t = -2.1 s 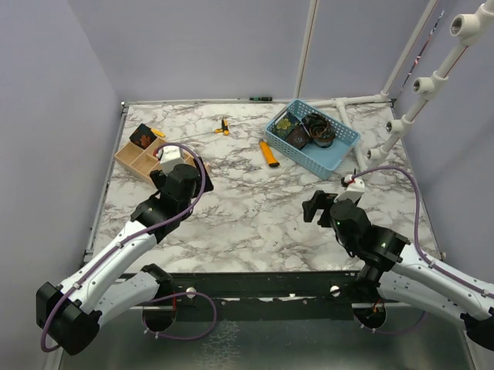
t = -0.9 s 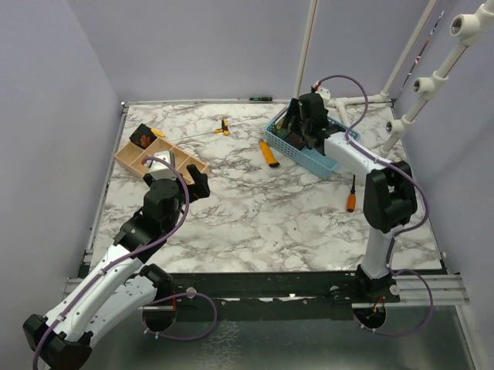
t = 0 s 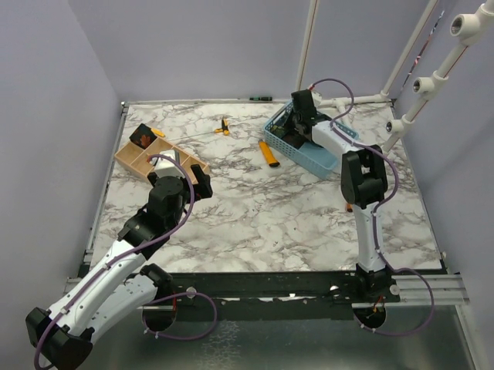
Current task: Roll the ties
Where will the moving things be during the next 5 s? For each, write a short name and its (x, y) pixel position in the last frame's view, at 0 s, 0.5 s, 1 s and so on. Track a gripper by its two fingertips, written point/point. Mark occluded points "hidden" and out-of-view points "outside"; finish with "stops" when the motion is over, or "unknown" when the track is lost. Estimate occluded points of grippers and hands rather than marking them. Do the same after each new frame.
blue tie with yellow flowers: (283, 126) (288, 120) (285, 165) (290, 181) (287, 183) (285, 200) (280, 211) (261, 200) (249, 193) (248, 189) (249, 189)
robot's left gripper: (179, 180)/(207, 176) (179, 180)/(207, 175) (177, 179)/(205, 174) (197, 184)/(222, 183) (227, 182)/(238, 197) (200, 158)/(220, 175) (224, 185)/(235, 204) (226, 179)/(234, 207) (253, 192)/(254, 226) (261, 190)/(267, 216) (263, 196)/(263, 196)
robot's right gripper: (284, 127)/(287, 128) (296, 82)/(296, 82) (292, 184)/(292, 184) (294, 215)/(294, 215) (299, 205)/(299, 205) (323, 180)/(323, 180) (288, 183)/(288, 183) (269, 178)/(269, 178) (267, 167)/(267, 167) (266, 163)/(266, 163) (275, 170)/(271, 165)

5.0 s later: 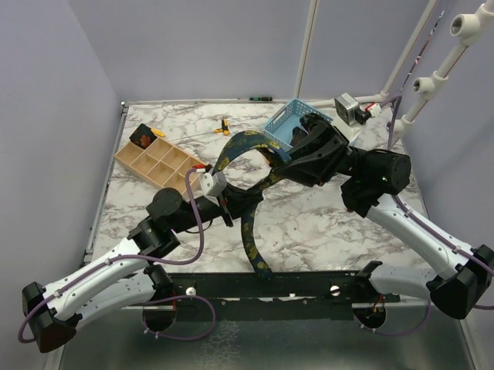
blue tie with yellow flowers: (249, 189) (239, 162) (249, 160) (286, 168) (283, 166) (277, 154) (280, 152) (281, 151) (278, 153) (274, 154) (281, 160)
robot's left gripper: (262, 195)/(262, 195) (202, 117)/(202, 117) (245, 114)/(245, 114) (267, 96)/(267, 96) (250, 84)/(250, 84) (260, 90)/(260, 90) (263, 87)/(263, 87) (269, 86)/(269, 86) (261, 99)/(261, 99) (257, 109)/(257, 109) (234, 131)/(244, 132)
robot's right gripper: (275, 171)/(271, 164) (329, 208)/(325, 172) (293, 179)/(301, 161) (299, 161)/(290, 159) (324, 149)/(313, 147) (307, 132)/(294, 140) (309, 119)/(289, 136) (298, 109)/(277, 129) (297, 105)/(279, 125) (288, 107)/(278, 119) (317, 115)/(317, 115)

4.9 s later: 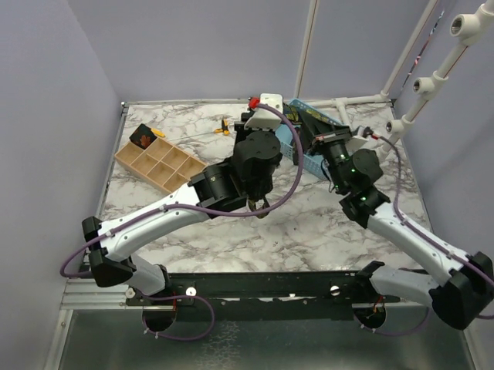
blue tie with yellow flowers: (276, 156) (301, 176) (272, 196) (233, 148) (253, 186) (268, 220) (276, 232) (278, 230) (279, 231) (288, 232) (294, 232)
robot's left gripper: (246, 120)/(249, 120) (214, 170)/(244, 182) (236, 202)/(252, 232) (171, 173)/(195, 198) (163, 167)/(192, 178) (206, 194)/(231, 200) (191, 212)/(215, 206) (181, 212)/(206, 204) (195, 224)/(214, 218) (193, 222)/(207, 217) (200, 218)/(207, 216)
robot's right gripper: (301, 113)/(301, 113) (339, 165)/(339, 165) (301, 149)/(301, 149) (210, 131)/(210, 131) (299, 160)/(299, 160) (338, 215)/(338, 215) (352, 217)/(359, 225) (323, 193)/(344, 206) (264, 221)/(281, 222) (277, 232)/(291, 237) (283, 236)/(299, 239)

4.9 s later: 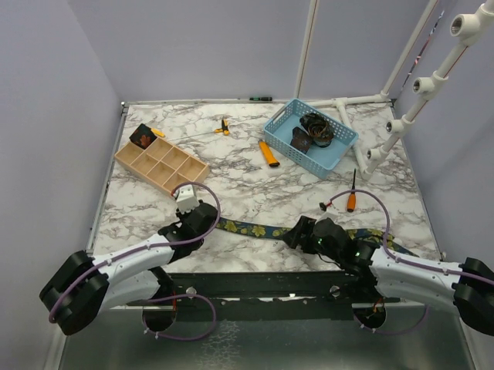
blue tie with yellow flowers: (296, 233) (282, 229) (269, 223) (266, 214) (264, 214) (264, 214) (264, 214) (268, 216) (271, 217) stops
robot's left gripper: (198, 218)/(206, 215) (199, 218)/(199, 218) (184, 221)/(195, 213) (178, 214)/(196, 203) (199, 218)/(216, 210) (201, 215)/(217, 208) (200, 217)/(216, 210) (201, 218)/(217, 210) (203, 218)/(219, 211) (201, 215)/(216, 207) (191, 208)/(208, 200)
robot's right gripper: (283, 236)/(298, 240) (301, 223)/(319, 233) (287, 222)/(306, 231) (268, 212)/(290, 214) (326, 216)/(341, 228) (336, 215)/(346, 226) (338, 215)/(340, 218) (348, 225)/(348, 225) (363, 230)/(363, 231) (321, 194)/(333, 204) (254, 227)/(269, 227)

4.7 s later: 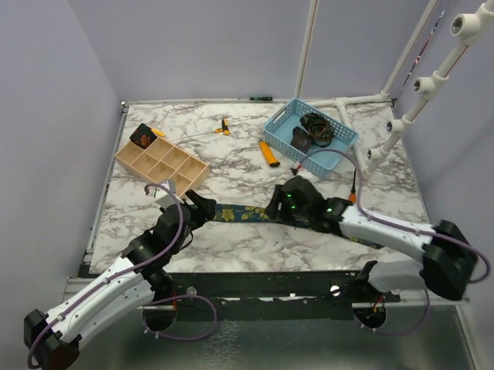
blue tie with yellow flowers: (273, 217) (272, 217) (272, 217) (271, 215) (270, 214) (272, 215) (276, 219) (285, 228) (293, 237) stops
robot's left gripper: (197, 209)/(213, 201) (190, 211)/(207, 203) (190, 214)/(208, 206) (189, 214)/(207, 205) (190, 216)/(206, 206) (181, 219)/(196, 206) (180, 221)/(195, 208) (183, 224)/(198, 211) stops
robot's right gripper: (266, 210)/(281, 212) (260, 228)/(275, 228) (296, 225)/(310, 231) (315, 219)/(330, 230) (305, 203)/(321, 210) (230, 195)/(243, 192) (239, 214)/(249, 209) (264, 230)/(275, 226) (241, 240)/(253, 232) (249, 239)/(252, 237) (252, 232)/(252, 232)

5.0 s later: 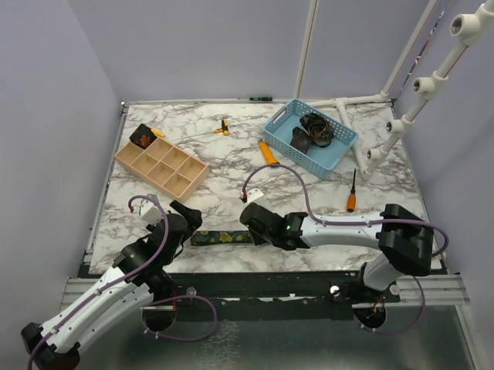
blue tie with yellow flowers: (296, 235) (296, 235) (297, 235) (301, 234) (305, 233) (313, 230) (328, 228) (341, 227) stops
robot's left gripper: (183, 224)/(198, 211) (183, 224)/(198, 211) (192, 227)/(204, 217) (205, 233)/(205, 233) (192, 237)/(192, 237) (190, 236)/(198, 227) (198, 224)/(213, 214) (204, 219)/(220, 211) (215, 231)/(218, 229) (212, 233)/(214, 232) (205, 237)/(216, 229)
robot's right gripper: (252, 232)/(252, 232) (252, 233)/(252, 233) (256, 235)/(266, 231) (267, 239)/(275, 238) (268, 237)/(277, 235) (283, 229)/(290, 231) (316, 220)/(323, 225) (317, 201)/(327, 207) (237, 230)/(240, 230) (225, 240)/(227, 240) (227, 221)/(234, 220)

